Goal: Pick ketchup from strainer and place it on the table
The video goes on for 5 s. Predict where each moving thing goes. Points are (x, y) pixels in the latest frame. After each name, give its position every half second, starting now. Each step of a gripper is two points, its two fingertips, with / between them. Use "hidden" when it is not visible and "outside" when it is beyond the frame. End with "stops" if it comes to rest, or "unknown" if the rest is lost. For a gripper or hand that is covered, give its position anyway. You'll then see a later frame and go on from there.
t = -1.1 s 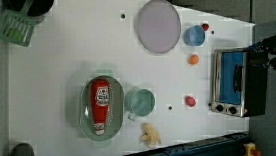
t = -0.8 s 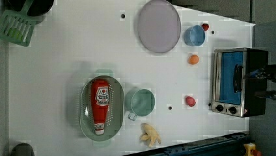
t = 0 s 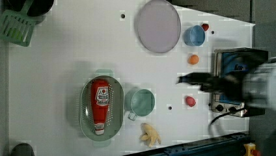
red ketchup bottle: (100, 104) (100, 104) (100, 104) (100, 104) (100, 105) (108, 103) (126, 98) (143, 94) (182, 72) (204, 68) (205, 77)
black robot gripper: (177, 81)/(200, 88) (129, 101)/(144, 103) (102, 100)/(115, 101) (94, 94)/(109, 95) (91, 95)/(107, 95) (100, 91)/(116, 92) (116, 85)/(134, 86) (133, 79)/(152, 81) (175, 58)/(192, 63) (199, 56)/(215, 63) (201, 65)/(214, 73)

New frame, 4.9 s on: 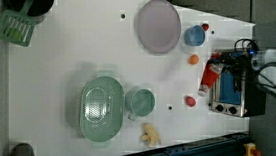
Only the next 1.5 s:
red ketchup bottle: (211, 73) (186, 84) (175, 86) (175, 87)
black robot gripper: (208, 62)/(221, 70) (186, 71)/(196, 80) (185, 70)/(194, 81) (194, 67)/(207, 76)

